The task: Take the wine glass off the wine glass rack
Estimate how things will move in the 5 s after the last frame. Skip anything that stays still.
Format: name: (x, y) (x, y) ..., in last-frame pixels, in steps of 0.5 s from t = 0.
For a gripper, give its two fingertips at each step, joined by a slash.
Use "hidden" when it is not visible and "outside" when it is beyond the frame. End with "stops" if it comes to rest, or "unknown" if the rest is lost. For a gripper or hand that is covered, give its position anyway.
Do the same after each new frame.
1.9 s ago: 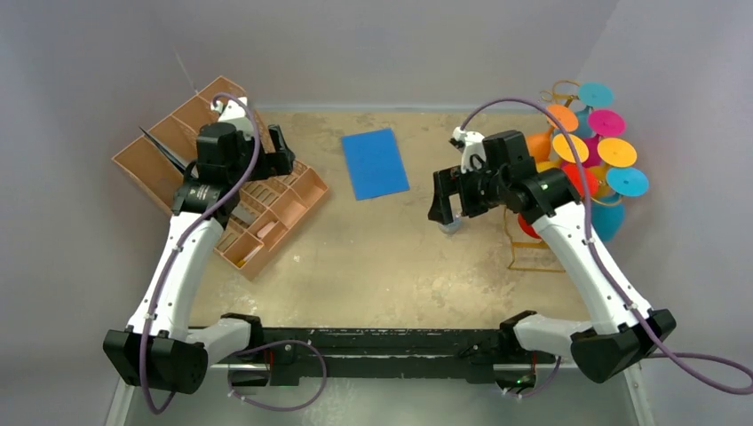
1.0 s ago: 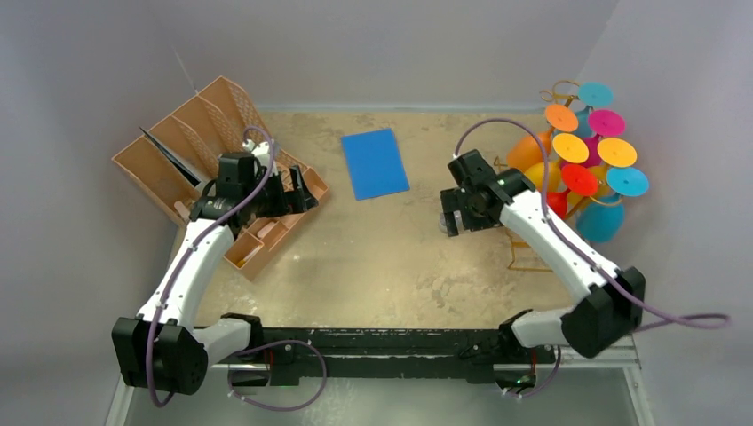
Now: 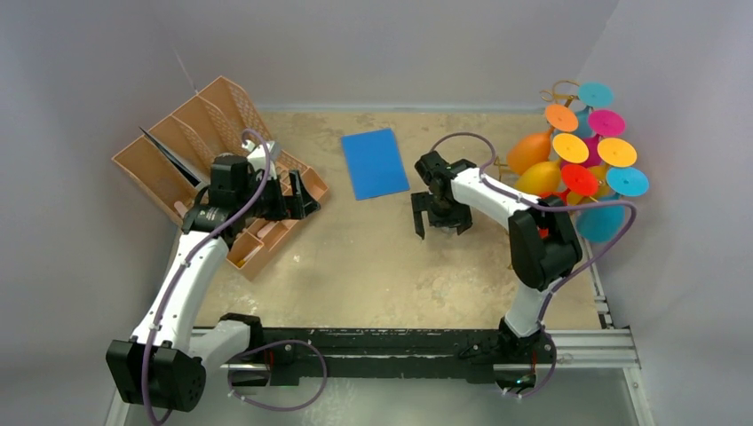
small grey jar: (447, 221) (442, 188) hidden hidden (441, 179) stops
robot's left gripper: (289, 206)/(319, 205) (287, 208)/(317, 207) (287, 208)/(317, 207) (287, 209)/(317, 208) (286, 209)/(316, 208) (302, 206)/(327, 207) (327, 178)/(348, 181) (341, 200)/(361, 202) (337, 206)/(359, 208) stops
robot's right gripper: (425, 237)/(458, 233) (398, 192)/(428, 189) (398, 195)/(430, 185) (424, 251)/(453, 235) (453, 207)/(483, 195) (459, 214)/(486, 202) (441, 257)/(468, 245) (464, 212)/(499, 201) (508, 174)/(541, 164) (540, 170)/(567, 160) (556, 180)/(577, 173)

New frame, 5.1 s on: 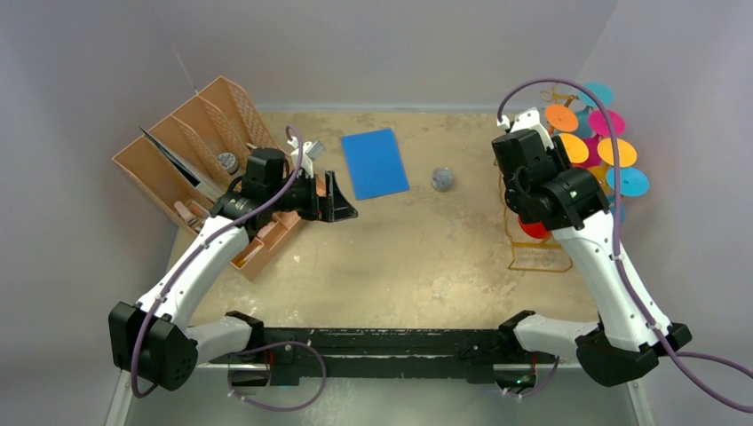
red wine glass: (555, 202) (555, 202) (555, 202) (555, 202) (555, 202) (550, 200) (545, 197) (530, 196) (487, 209) (436, 235) (402, 257)
robot's left gripper: (334, 209)/(357, 212) (334, 209)/(357, 212) (334, 209)/(357, 212) (333, 209)/(356, 213) (332, 209)/(355, 213) (333, 211)/(355, 214) (333, 211)/(355, 215) (333, 211)/(356, 214) (324, 212)/(348, 208) (319, 209)/(337, 200) (334, 202)/(344, 192)
robot's right gripper: (559, 179)/(577, 173) (561, 177)/(568, 173) (565, 171)/(568, 169) (567, 172)/(569, 171) (570, 171)/(570, 171) (570, 170)/(570, 170) (560, 165)/(560, 165) (540, 165)/(540, 165) (503, 172)/(503, 172) (439, 202)/(439, 202) (402, 232)/(402, 232)

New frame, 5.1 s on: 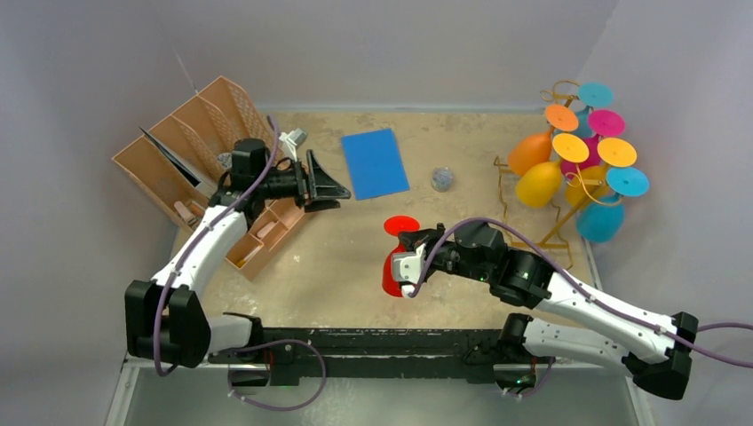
red wine glass: (399, 259) (385, 262) (380, 255) (379, 250) (377, 244) (376, 239) (356, 234) (347, 230) (349, 224) (349, 218) (350, 214)
robot's left gripper: (341, 203)/(350, 193) (367, 213)/(372, 201) (376, 216)/(378, 206) (378, 217)/(378, 211) (378, 214)/(378, 213) (377, 216)/(377, 215) (366, 219)/(367, 219) (353, 228)/(354, 229) (353, 236)/(353, 237) (355, 236)/(355, 237) (351, 228)/(351, 229)
robot's right gripper: (398, 235)/(398, 235) (384, 240)/(384, 240) (378, 236)/(378, 236) (377, 234)/(377, 234) (375, 231)/(375, 231) (380, 247)/(377, 229) (383, 245)/(392, 214) (375, 251)/(395, 232) (360, 248)/(367, 241) (356, 247)/(357, 244) (347, 246)/(350, 241)

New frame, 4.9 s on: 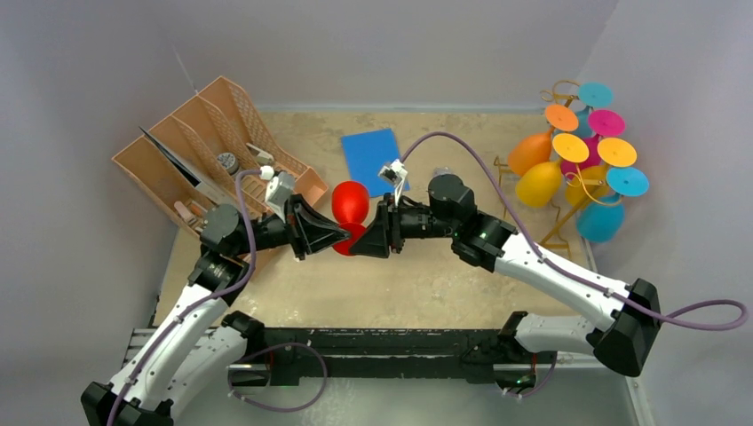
red wine glass: (349, 214) (351, 210) (351, 210) (344, 221) (355, 244) (357, 256) (350, 261) (342, 266) (327, 253) (312, 244) (322, 215)
robot's left gripper: (351, 230)/(351, 232) (350, 220)/(351, 221) (345, 212)/(350, 223) (308, 207)/(329, 217) (328, 210)/(344, 222) (347, 231)/(353, 241) (350, 248)/(351, 251) (344, 256)/(345, 257) (335, 247)/(336, 247) (324, 238)/(326, 239) (337, 214)/(338, 215)
robot's right gripper: (349, 249)/(353, 242) (340, 240)/(341, 238) (343, 245)/(343, 245) (352, 270)/(351, 270) (379, 300)/(379, 299) (374, 302)/(374, 302) (370, 304)/(370, 304) (368, 305)/(364, 295) (376, 315)/(366, 285) (371, 273)/(383, 241) (384, 239)/(416, 219)

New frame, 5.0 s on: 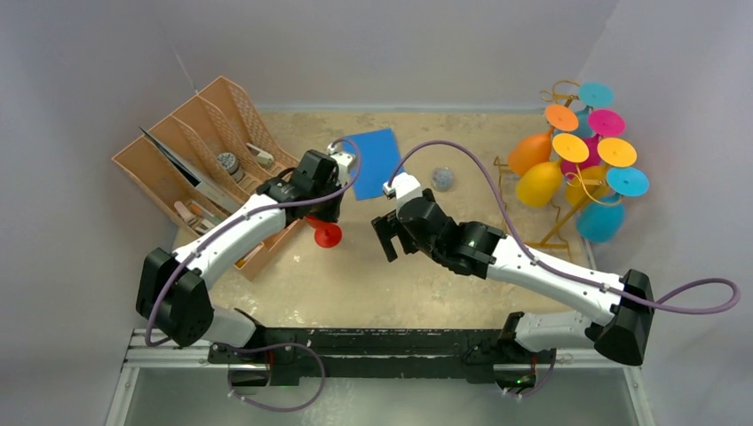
robot's left gripper: (336, 214)/(338, 214) (330, 204)/(345, 211) (320, 197)/(349, 209) (308, 187)/(340, 201) stops
robot's right gripper: (384, 238)/(416, 219) (408, 226)/(444, 222) (419, 193)/(454, 193) (424, 152)/(455, 149) (455, 149)/(483, 145) (467, 151)/(495, 145) (473, 155)/(501, 150) (472, 166)/(500, 162) stops

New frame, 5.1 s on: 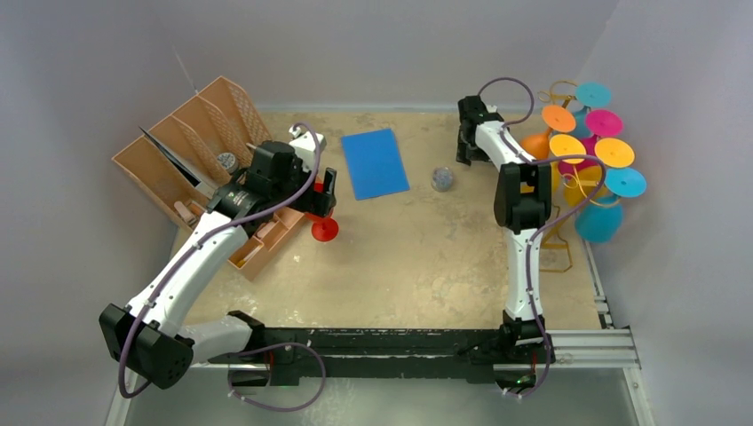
gold wire wine glass rack: (554, 188) (547, 186) (517, 178) (500, 173) stops
orange wine glass: (542, 141) (535, 140) (498, 135) (476, 133) stops
yellow wine glass: (548, 172) (542, 169) (513, 163) (496, 161) stops
yellow wine glass: (594, 174) (587, 171) (554, 156) (535, 147) stops
magenta wine glass: (588, 144) (580, 140) (541, 127) (518, 120) stops
blue wine glass: (608, 207) (602, 204) (575, 185) (558, 174) stops
blue wine glass: (581, 115) (571, 112) (525, 101) (501, 96) stops
robot's left gripper: (303, 190)/(334, 202) (302, 190)/(333, 200) (302, 189)/(333, 200) (300, 188)/(331, 198) (297, 187)/(329, 196) (278, 178)/(313, 186) (264, 177)/(302, 182) (268, 178)/(306, 183) stops
robot's right gripper: (470, 163)/(500, 164) (461, 163)/(489, 163) (426, 167)/(453, 160) (403, 166)/(429, 154) (386, 163)/(409, 143) (381, 132)/(408, 108) (409, 174)/(446, 152) (468, 185)/(504, 175) (502, 155)/(539, 155) (510, 137)/(532, 149) (513, 130)/(528, 142)

